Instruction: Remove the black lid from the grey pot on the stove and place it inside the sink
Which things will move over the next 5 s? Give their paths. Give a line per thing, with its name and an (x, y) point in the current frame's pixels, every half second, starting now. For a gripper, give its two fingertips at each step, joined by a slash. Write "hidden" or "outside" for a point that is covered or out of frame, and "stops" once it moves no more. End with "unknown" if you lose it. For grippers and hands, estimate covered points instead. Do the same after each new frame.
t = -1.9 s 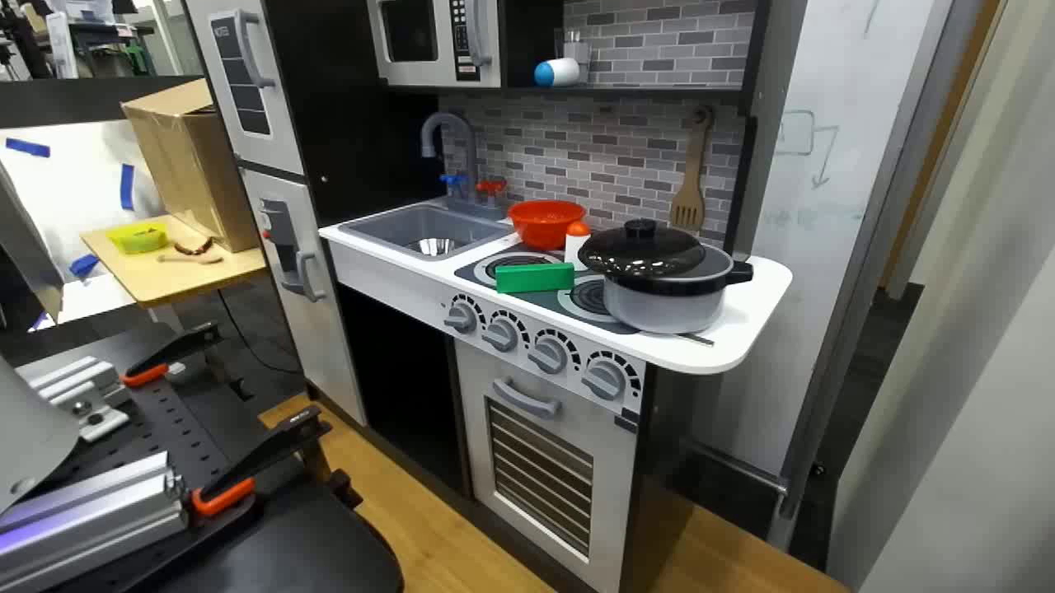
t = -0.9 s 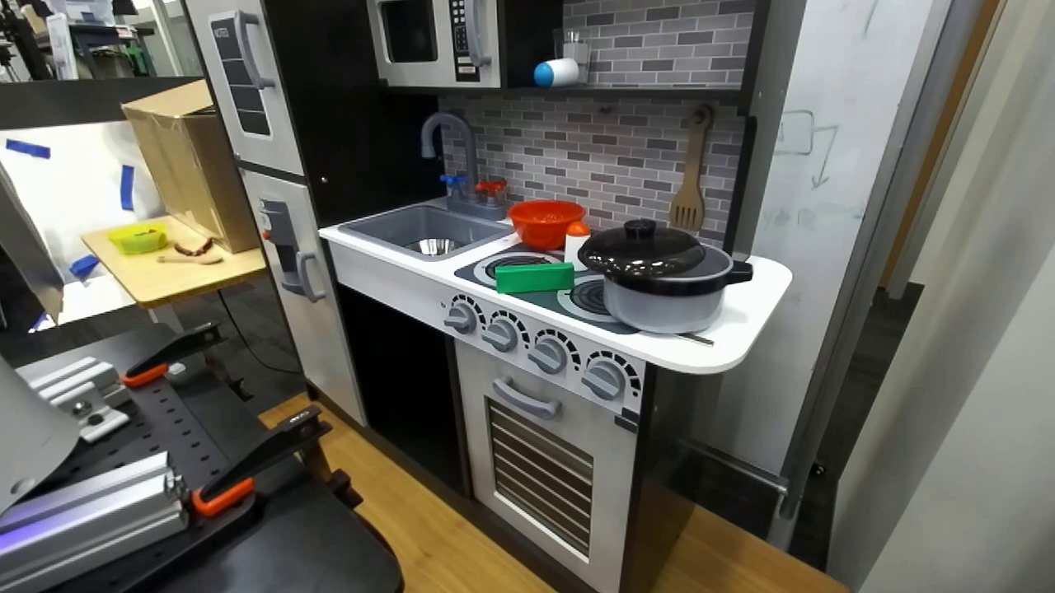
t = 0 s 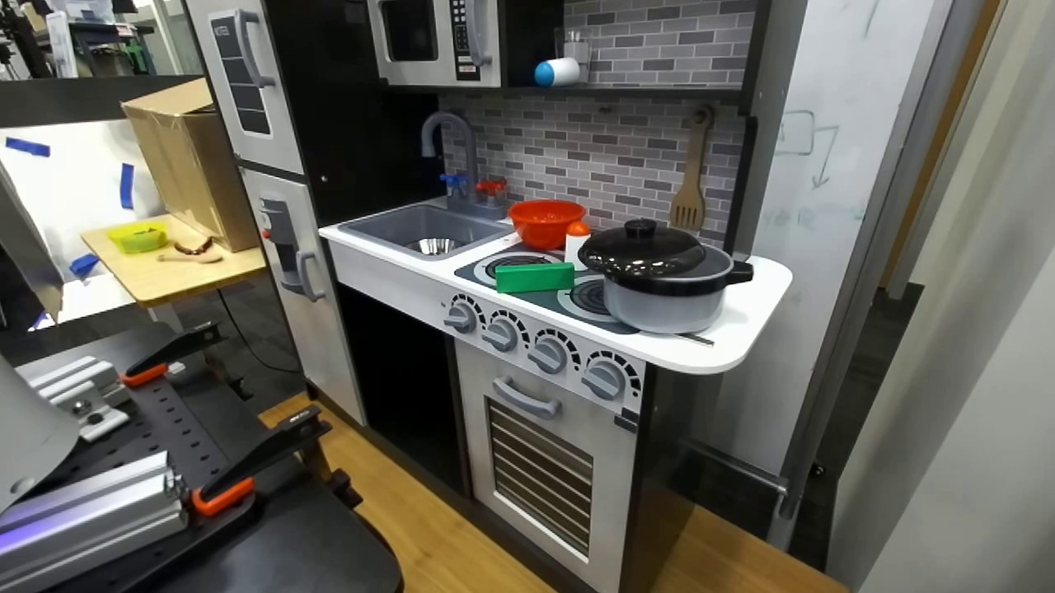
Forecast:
black robot gripper: outside outside outside (476, 8)/(498, 33) (487, 4)/(514, 27) (504, 27)/(536, 50) (537, 63)/(571, 86) (572, 102)/(611, 119) (575, 121)/(625, 139) (573, 142)/(632, 158) (571, 162)/(636, 177)

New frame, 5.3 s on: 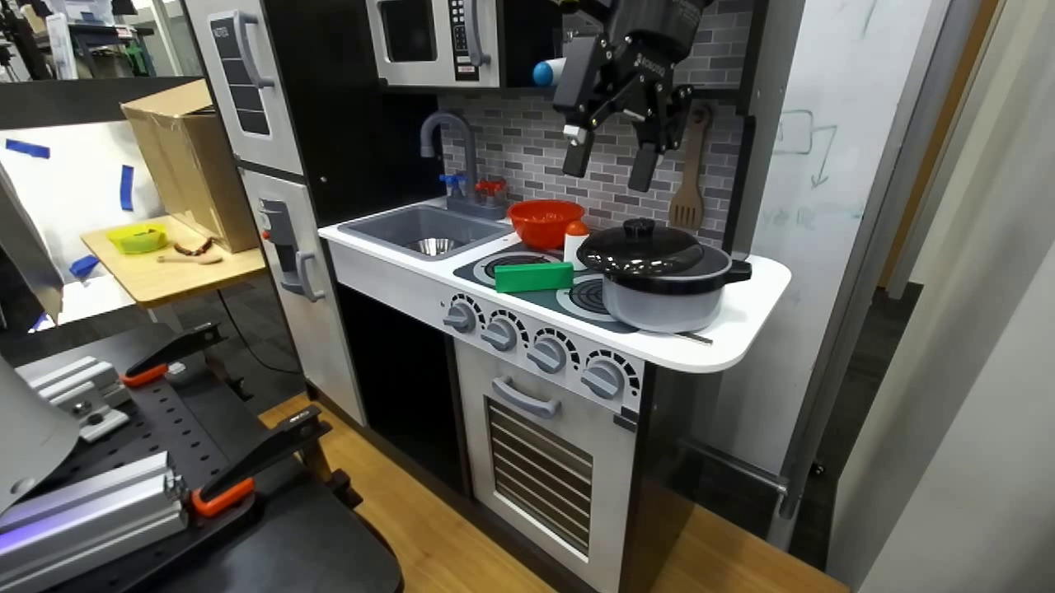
black robot gripper: (572, 175)/(638, 189) (599, 166)/(658, 177) (610, 160)/(666, 169) (612, 167)/(664, 176) (618, 198)/(666, 204) (609, 201)/(652, 207) (601, 198)/(634, 203) (610, 207)/(630, 208) stops

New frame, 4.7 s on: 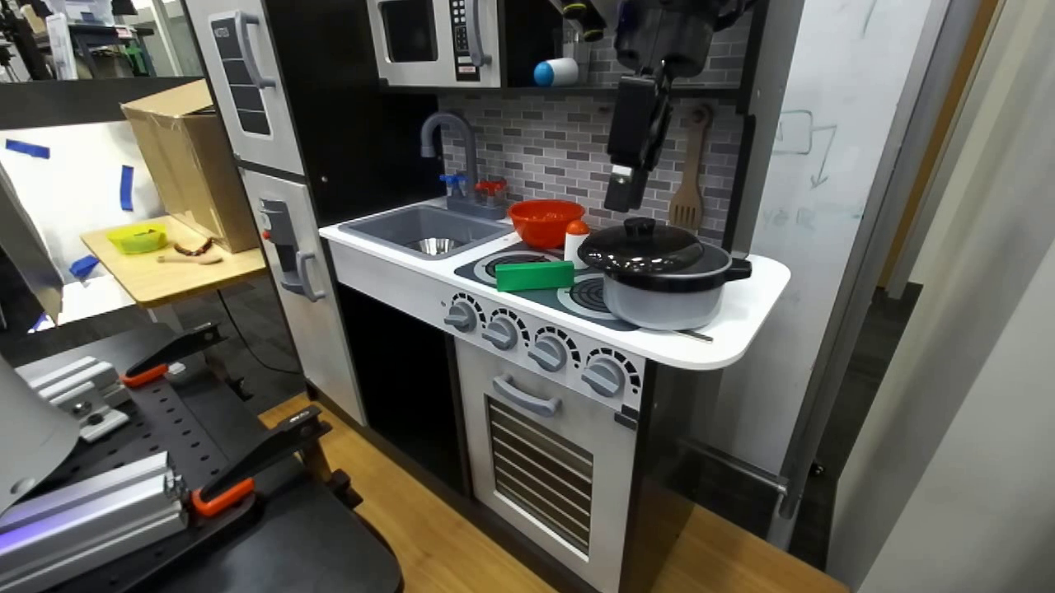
black pot lid: (640, 249) (640, 249) (640, 249) (642, 249) (646, 249) (646, 250) (655, 255) (649, 251) (606, 228) (553, 208) (505, 201)
black robot gripper: (615, 209)/(633, 208) (612, 209)/(636, 206) (597, 228)/(625, 223) (601, 232)/(628, 227) (617, 233)/(641, 228) (630, 236)/(648, 232) (649, 241)/(660, 236) (642, 236)/(652, 231) (599, 212)/(608, 208) (548, 193)/(557, 190) (500, 188)/(508, 184)

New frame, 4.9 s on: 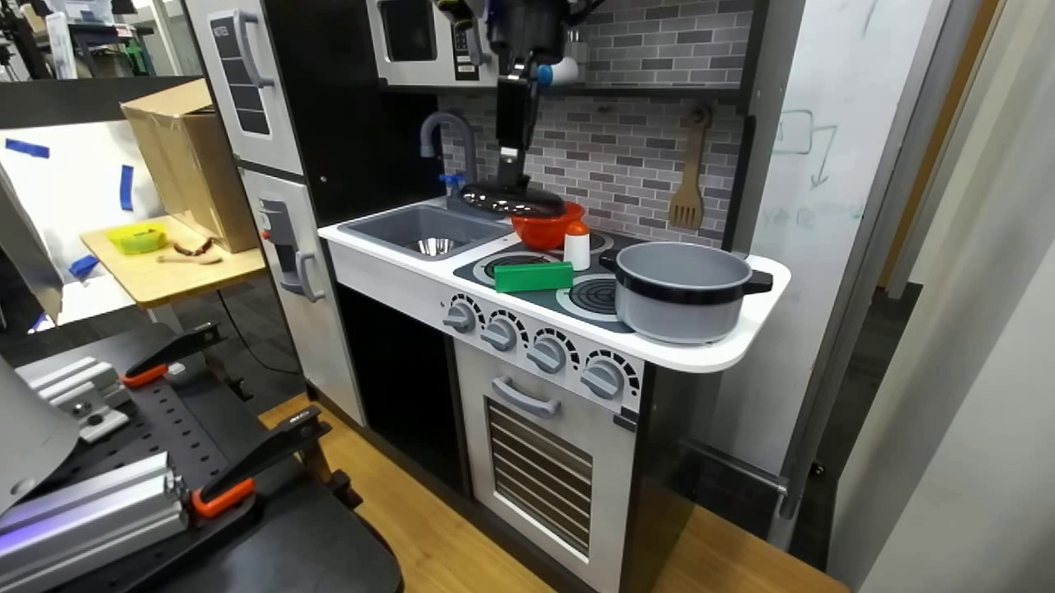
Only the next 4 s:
black pot lid: (513, 199) (455, 209) (458, 217) (455, 234) (448, 251) (440, 268) hidden hidden hidden
black robot gripper: (508, 186)/(516, 183) (452, 197)/(459, 194) (455, 206)/(462, 203) (452, 226)/(458, 221) (443, 240)/(450, 235) (434, 253)/(442, 248) (441, 236)/(452, 235) (452, 212)/(468, 216) (462, 191)/(481, 199)

